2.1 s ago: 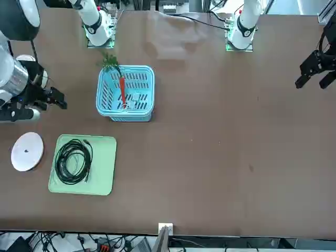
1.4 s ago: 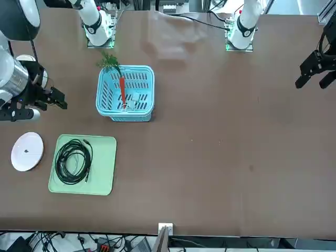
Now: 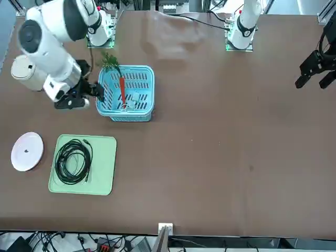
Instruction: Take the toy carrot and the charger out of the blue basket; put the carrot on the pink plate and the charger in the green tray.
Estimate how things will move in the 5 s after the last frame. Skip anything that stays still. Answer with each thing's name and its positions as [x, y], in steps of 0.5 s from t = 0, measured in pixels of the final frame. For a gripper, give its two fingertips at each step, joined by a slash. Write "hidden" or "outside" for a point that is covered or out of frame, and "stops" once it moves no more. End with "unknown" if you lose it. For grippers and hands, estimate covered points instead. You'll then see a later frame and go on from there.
left gripper: [87, 101]/[102, 100] [95, 98]/[110, 97] [104, 95]/[117, 94] [112, 92]/[124, 91] [115, 94]/[125, 93] [117, 93]/[127, 92] [118, 94]/[128, 93] [118, 95]/[128, 94] [119, 95]/[129, 94] stops

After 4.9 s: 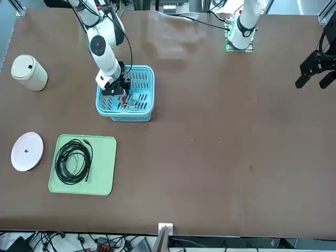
toy carrot with green leaves: [119, 82] [120, 82] [121, 82] [117, 77] [110, 72] [97, 72] [68, 74] [48, 86] [31, 101] [15, 116] [10, 128]
left gripper: [121, 94]/[128, 93] [122, 94]/[127, 93] [122, 94]/[128, 93] [118, 89]/[124, 88] [112, 85]/[117, 84] [100, 85]/[106, 84] [74, 93]/[82, 92] [54, 105]/[62, 104] [36, 118]/[44, 117] [18, 132]/[27, 130] [13, 142]/[21, 140]

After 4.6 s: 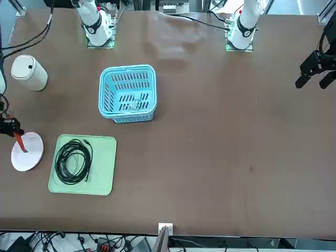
toy carrot with green leaves: [10, 120] [10, 131] [13, 138] [15, 141] [22, 140] [30, 138] stops
left gripper: [13, 135]/[22, 133] [13, 144]/[21, 142] [15, 151]/[23, 149] [18, 153]/[26, 151] [18, 153]/[27, 151] [16, 153]/[29, 150] [10, 153]/[28, 148] [7, 145]/[24, 140] [24, 124]/[41, 122] [60, 106]/[77, 107] [89, 100]/[104, 103]

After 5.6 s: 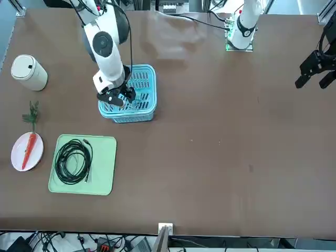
left gripper: [120, 98]/[132, 101] [127, 98]/[138, 101] [131, 99]/[141, 100] [133, 103]/[143, 103] [135, 105]/[144, 106] [136, 106]/[145, 106] [136, 106]/[145, 106] [136, 106]/[144, 106] [137, 106]/[141, 106] [135, 104]/[139, 104] [132, 102]/[137, 102]

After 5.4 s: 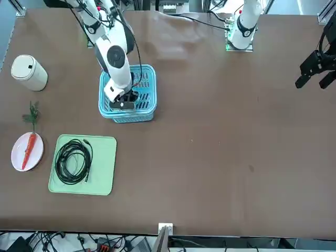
pale blue charger with white cable: [127, 101] [121, 96] [117, 91] [116, 87] [107, 90] [86, 111] [77, 135] [80, 153] [87, 159] [89, 160] [92, 162]
left gripper: [131, 100]/[135, 100] [125, 93]/[130, 93] [121, 86]/[125, 86] [118, 81]/[122, 81] [106, 85]/[110, 85] [84, 105]/[89, 105] [77, 131]/[82, 131] [79, 149]/[84, 148] [84, 154]/[88, 153] [87, 156]/[91, 154] [87, 158]/[93, 154]

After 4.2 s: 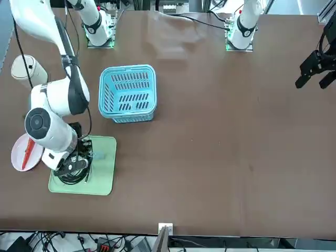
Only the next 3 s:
pale blue charger with white cable: [89, 160] [90, 161] [92, 164] [92, 169] stops
left gripper: [86, 155]/[90, 154] [87, 156]/[92, 154] [87, 158]/[94, 154] [85, 160]/[97, 151] [76, 156]/[90, 148] [52, 131]/[70, 129] [44, 111]/[64, 111]

